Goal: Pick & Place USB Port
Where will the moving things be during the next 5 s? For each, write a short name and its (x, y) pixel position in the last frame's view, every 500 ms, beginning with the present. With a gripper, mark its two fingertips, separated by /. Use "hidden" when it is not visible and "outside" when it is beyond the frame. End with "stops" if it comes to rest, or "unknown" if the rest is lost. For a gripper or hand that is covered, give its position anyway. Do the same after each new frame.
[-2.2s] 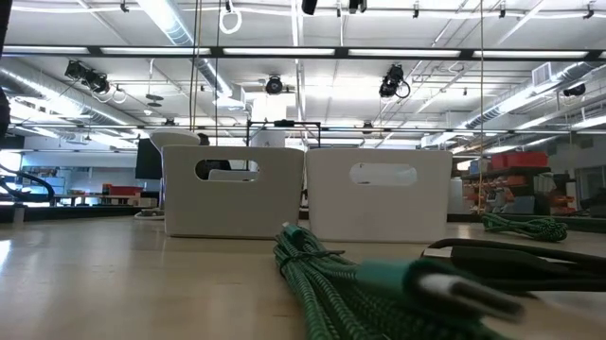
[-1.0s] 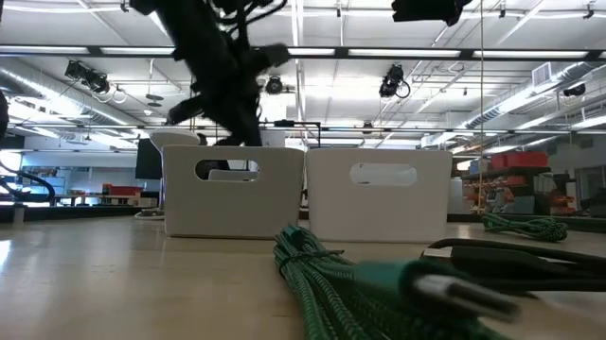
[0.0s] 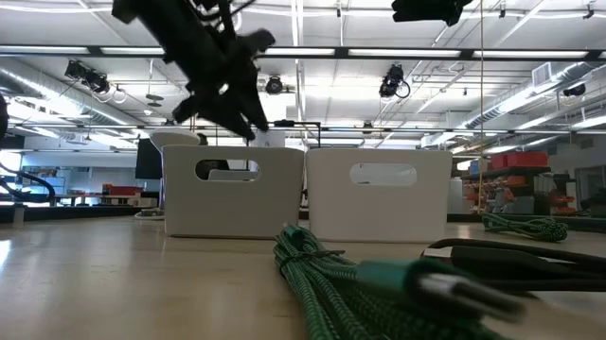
black coiled cable: hidden hidden hidden hidden hidden hidden hidden (102, 85) (156, 80) (245, 72) (254, 118)
robot's left gripper: (255, 139)/(266, 132) (199, 90)/(201, 74) outside outside outside outside outside outside (194, 54)/(194, 54) (251, 76)/(251, 76) (260, 124)/(260, 124)

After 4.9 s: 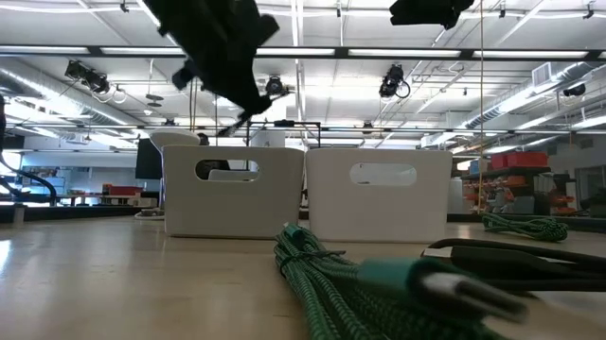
black coiled cable: (254, 110) (254, 154) (237, 176) hidden hidden hidden hidden hidden hidden hidden hidden
green braided cable: (525, 227) (525, 227) (525, 227) (525, 227) (525, 227) (525, 227) (525, 227) (525, 227) (526, 227) (528, 227) (518, 215)
robot's left gripper: (261, 111)/(261, 111) (264, 152)/(264, 152) (253, 168)/(257, 166) (253, 170)/(261, 166) (266, 149)/(279, 142) (269, 147)/(281, 141) stops
robot's right gripper: (391, 13)/(392, 22) (392, 16)/(393, 25) (390, 12)/(391, 21) (390, 11)/(391, 21) (391, 13)/(392, 23) (428, 79)/(435, 86) (478, 168)/(487, 174) (507, 193)/(516, 198) (512, 219)/(522, 221) (507, 231)/(519, 232) (520, 242)/(522, 242)

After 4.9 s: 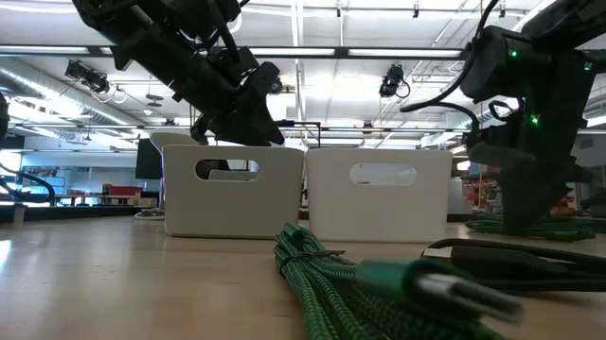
green braided cable: (529, 228) (475, 164) (410, 98) (380, 108) (380, 114) hidden hidden hidden hidden hidden hidden
robot's right gripper: (518, 243)/(525, 242) (485, 195)/(486, 195) (388, 86)/(389, 87) (360, 109)/(361, 110) (364, 112)/(365, 113) (364, 112)/(370, 118) (364, 112)/(370, 118) (397, 96)/(397, 108) outside outside outside

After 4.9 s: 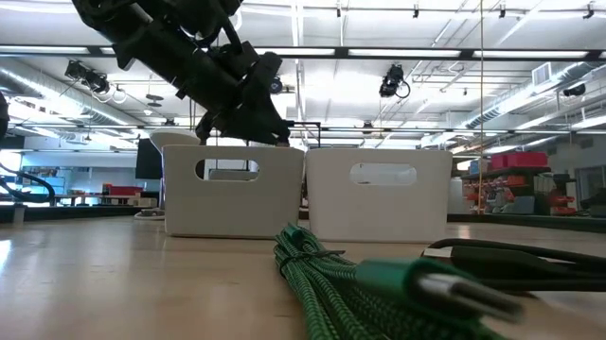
black cable with red strap: hidden hidden hidden hidden hidden (530, 21) (431, 1) (366, 0) (343, 11) (330, 24) (318, 37)
robot's left gripper: (277, 142)/(289, 136) (278, 141)/(290, 134) (281, 138)/(292, 131) (281, 138)/(293, 131) (282, 137)/(293, 130) (303, 109)/(312, 99) (328, 42)/(332, 25) outside outside outside (322, 38)/(323, 36)
robot's right gripper: outside outside outside outside outside outside/(500, 3) outside outside outside outside outside/(317, 7)

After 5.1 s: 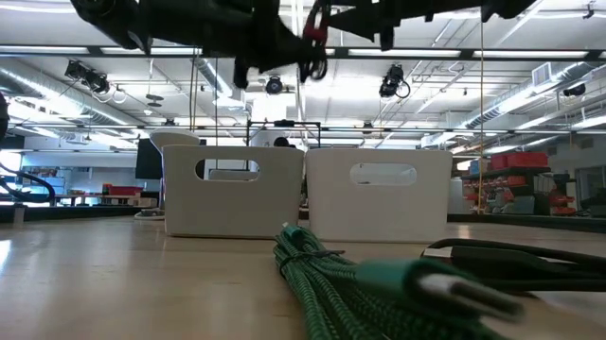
black cable with red strap: (315, 40) (273, 101) (246, 129) (238, 135) hidden hidden hidden hidden hidden hidden hidden
robot's left gripper: (316, 54)/(317, 53) (278, 104)/(279, 102) (236, 138)/(237, 137) (225, 143)/(234, 135) (232, 135)/(241, 130) (254, 157)/(261, 152) (264, 145)/(269, 140) (276, 192)/(282, 189) (273, 197)/(280, 195) (266, 205)/(280, 203) (266, 223)/(278, 222)
robot's right gripper: outside/(324, 18) (349, 22)/(357, 34) (358, 28)/(365, 37) (358, 29)/(365, 38) (358, 28)/(364, 37) (358, 28)/(364, 37) (357, 26)/(363, 35) (357, 26)/(362, 36) (359, 32)/(363, 41) stops

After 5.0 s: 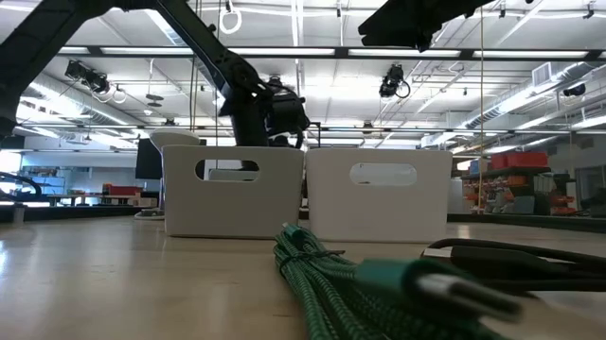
small black bundled cable: hidden hidden (259, 138) (247, 99) (212, 90) (211, 132) hidden hidden hidden hidden hidden
robot's left gripper: (266, 223)/(278, 222) (270, 220)/(270, 220) (269, 154)/(270, 154) (242, 104)/(242, 104) (208, 91)/(208, 91) (221, 140)/(221, 140) (223, 153)/(232, 147) (224, 149)/(234, 143) (246, 133)/(254, 129) (289, 101)/(295, 98) (289, 102)/(295, 99)
robot's right gripper: (359, 33)/(363, 42) (359, 33)/(363, 43) (360, 35)/(364, 45) (362, 42)/(367, 50) (363, 43)/(367, 51) (362, 42)/(367, 50) (362, 42)/(367, 50) (362, 42)/(367, 51) (355, 67)/(362, 75) (328, 134)/(338, 138) (336, 188)/(348, 190)

